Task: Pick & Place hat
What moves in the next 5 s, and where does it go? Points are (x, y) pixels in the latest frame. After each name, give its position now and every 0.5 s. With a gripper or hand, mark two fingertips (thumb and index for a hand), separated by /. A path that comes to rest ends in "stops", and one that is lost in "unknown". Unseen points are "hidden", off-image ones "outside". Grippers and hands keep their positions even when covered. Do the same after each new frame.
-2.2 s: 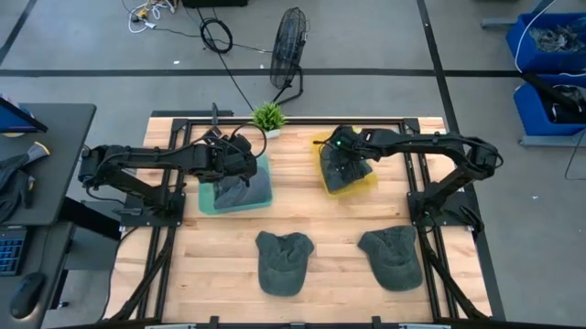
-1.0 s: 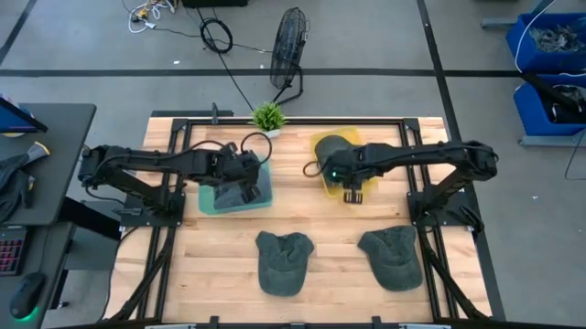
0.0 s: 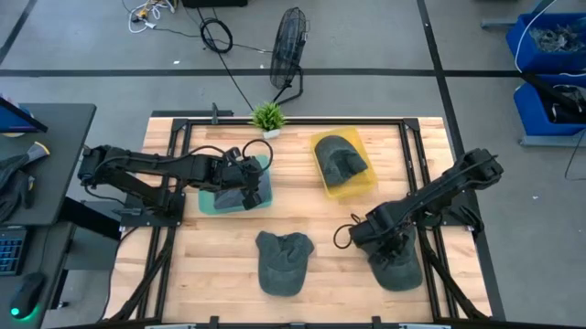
dark green baseball cap: (393, 257) (392, 260) (374, 252) (330, 195) (342, 154) (341, 161) (335, 166) (335, 167) (335, 167) (336, 167) (341, 166)
robot's left gripper: (256, 172)/(260, 181) (256, 170)/(260, 180) (267, 166)/(270, 176) (274, 166)/(276, 177) (273, 159)/(276, 169) (271, 154)/(275, 164) stops
robot's right gripper: (392, 264)/(399, 254) (388, 265)/(389, 262) (374, 253)/(374, 253) (343, 198)/(343, 198) (357, 159)/(357, 159) (355, 162)/(355, 162) (351, 162)/(346, 160) (366, 160)/(365, 154) (352, 159)/(356, 155) (343, 169)/(350, 162) (355, 162)/(355, 161)

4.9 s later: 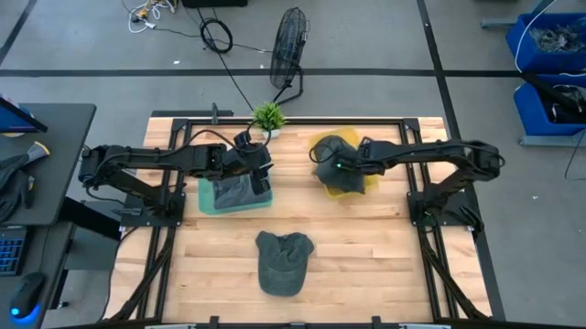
dark green baseball cap: (283, 261) (283, 261) (283, 261) (283, 261) (283, 261) (283, 261) (284, 261) (290, 258) (285, 258) (271, 259) (266, 259)
robot's left gripper: (268, 155)/(272, 164) (268, 155)/(272, 164) (268, 155)/(272, 164) (268, 155)/(272, 164) (273, 169)/(275, 179) (273, 228)/(269, 238) (278, 254)/(274, 263) (286, 252)/(283, 258) (276, 255)/(276, 255) (261, 259)/(261, 259) (263, 254)/(263, 254)
robot's right gripper: (352, 165)/(353, 164) (356, 157)/(356, 156) (348, 159)/(348, 157) (347, 161)/(350, 155) (343, 163)/(347, 158) (328, 175)/(331, 169) (328, 179)/(330, 173) (327, 179)/(330, 173) (326, 188)/(326, 181) (301, 201)/(299, 193) (288, 222)/(285, 214)

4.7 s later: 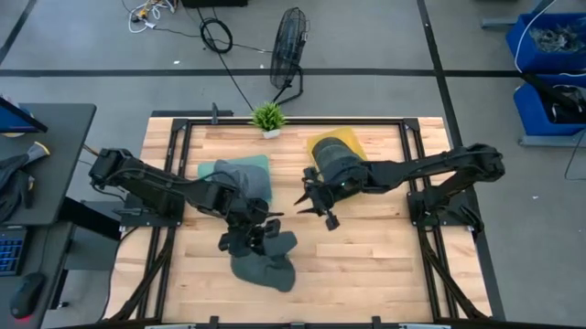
dark green baseball cap: (265, 260) (267, 258) (269, 256) (272, 253) (274, 250) (284, 231) (299, 201) (323, 175) (340, 163) stops
robot's left gripper: (263, 256)/(263, 256) (261, 254)/(261, 254) (264, 252)/(263, 252) (271, 242)/(271, 242) (275, 240)/(275, 240) (279, 236)/(277, 237) (282, 227)/(279, 231) (274, 197)/(274, 197) (270, 182)/(270, 182) (268, 173)/(268, 173) (269, 174)/(268, 174)
robot's right gripper: (298, 213)/(295, 205) (287, 226)/(283, 216) (283, 243)/(276, 229) (282, 243)/(274, 229) (279, 235)/(275, 225) (281, 231)/(280, 230) (292, 203)/(292, 203) (340, 152)/(341, 152) (357, 154)/(357, 154) (359, 150)/(359, 149) (357, 162)/(359, 158)

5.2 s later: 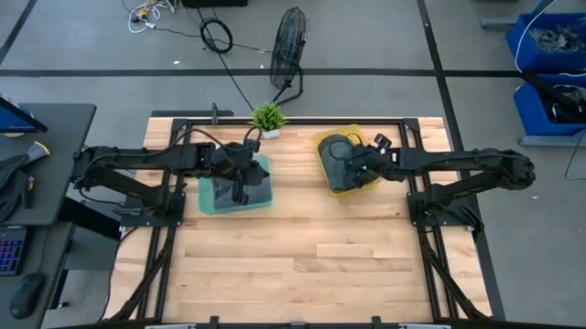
yellow plastic basket: (347, 160) (347, 160) (345, 160) (343, 161) (341, 161) (342, 161) (342, 161) (341, 160) (334, 157) stops
robot's left gripper: (269, 174)/(268, 174) (268, 175)/(267, 175) (268, 175)/(268, 175) (268, 175)/(268, 175) (267, 175)/(267, 175) (267, 175)/(267, 175) (267, 175)/(267, 175) (264, 176)/(264, 176) (265, 176)/(265, 176) (263, 167)/(263, 168) (218, 153)/(218, 154)
robot's right gripper: (354, 160)/(358, 154) (365, 163)/(367, 161) (359, 175)/(359, 174) (362, 167)/(363, 165) (358, 164)/(359, 163) (357, 165)/(361, 160) (334, 154)/(338, 148) (343, 170)/(343, 170) (332, 167)/(332, 167) (342, 148)/(343, 148) (363, 147)/(363, 147)

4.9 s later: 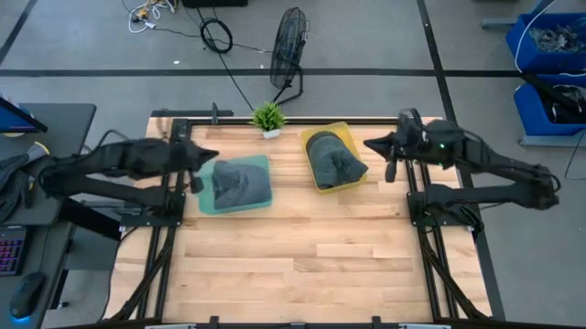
robot's left gripper: (222, 153)/(222, 154) (214, 160)/(214, 160) (226, 180)/(226, 181) (229, 185)/(229, 185) stops
robot's right gripper: (362, 143)/(362, 143) (363, 165)/(363, 165) (365, 168)/(365, 168) (362, 174)/(362, 173) stops

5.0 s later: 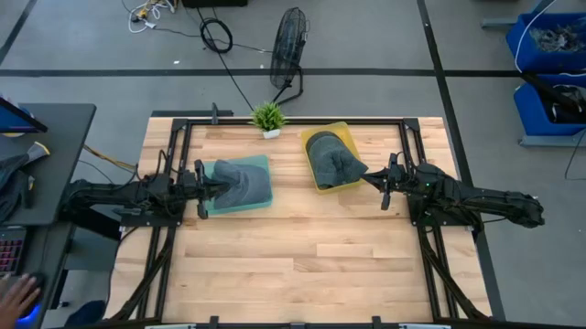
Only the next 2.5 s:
human hand: (7, 276)/(27, 275) (8, 292)/(25, 273) (7, 299)/(23, 280) (12, 302)/(29, 284) stops

